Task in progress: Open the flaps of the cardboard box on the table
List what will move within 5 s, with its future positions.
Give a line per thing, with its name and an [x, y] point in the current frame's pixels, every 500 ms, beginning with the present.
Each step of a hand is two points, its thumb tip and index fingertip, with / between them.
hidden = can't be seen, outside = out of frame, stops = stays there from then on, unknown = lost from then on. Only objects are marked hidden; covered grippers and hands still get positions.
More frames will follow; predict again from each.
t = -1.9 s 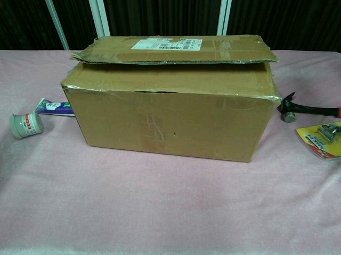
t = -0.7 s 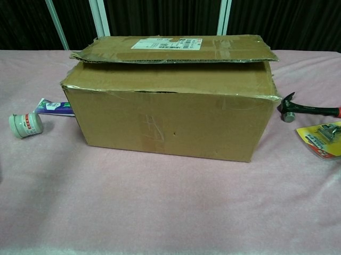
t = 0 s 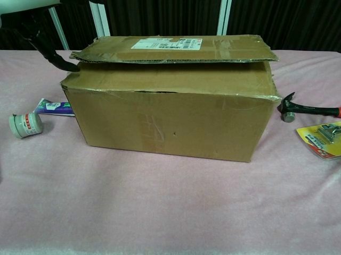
left robot hand: [79, 69]/[103, 3] [102, 38]/[114, 0] outside outside outside outside outside outside outside outside outside
right robot hand: outside outside outside outside outside outside outside outside [241, 37]/[218, 21] [236, 40]/[222, 32] [232, 39]/[207, 37]

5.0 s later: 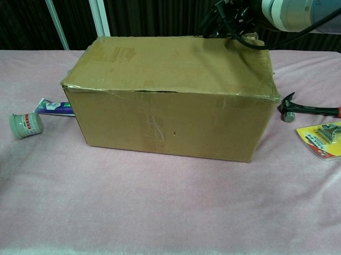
brown cardboard box: [171, 96] [171, 91] [169, 87] [163, 88] [162, 93] [161, 114] stops
left robot hand: outside outside outside outside outside outside outside outside [92, 26]/[136, 24] [151, 40]/[180, 59] [164, 64]/[165, 89]
right robot hand: [232, 39]/[206, 37] [221, 22]/[200, 21] outside outside outside [184, 37]/[145, 31] outside outside outside outside outside

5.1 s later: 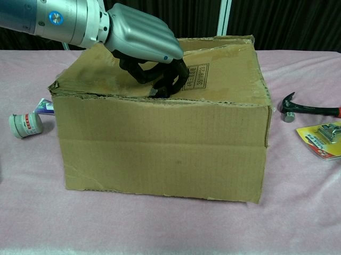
brown cardboard box: [163, 112] [157, 111] [154, 109] [151, 109] [153, 112] stops
left robot hand: [163, 69]/[159, 95] [149, 34]/[157, 57] outside outside outside outside outside outside outside outside outside
right robot hand: outside outside outside outside outside outside outside [160, 38]/[127, 31] [158, 57]/[140, 62] [164, 69]/[159, 75] [170, 54]/[165, 60]

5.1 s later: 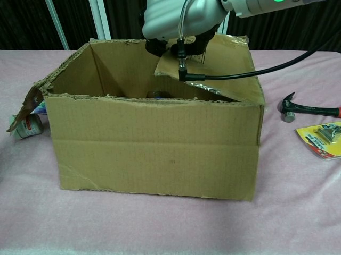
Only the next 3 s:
brown cardboard box: [154, 111] [157, 107] [173, 105] [178, 106] [179, 109] stops
right robot hand: [172, 49]/[166, 55] [206, 19]/[194, 19] outside outside outside outside outside

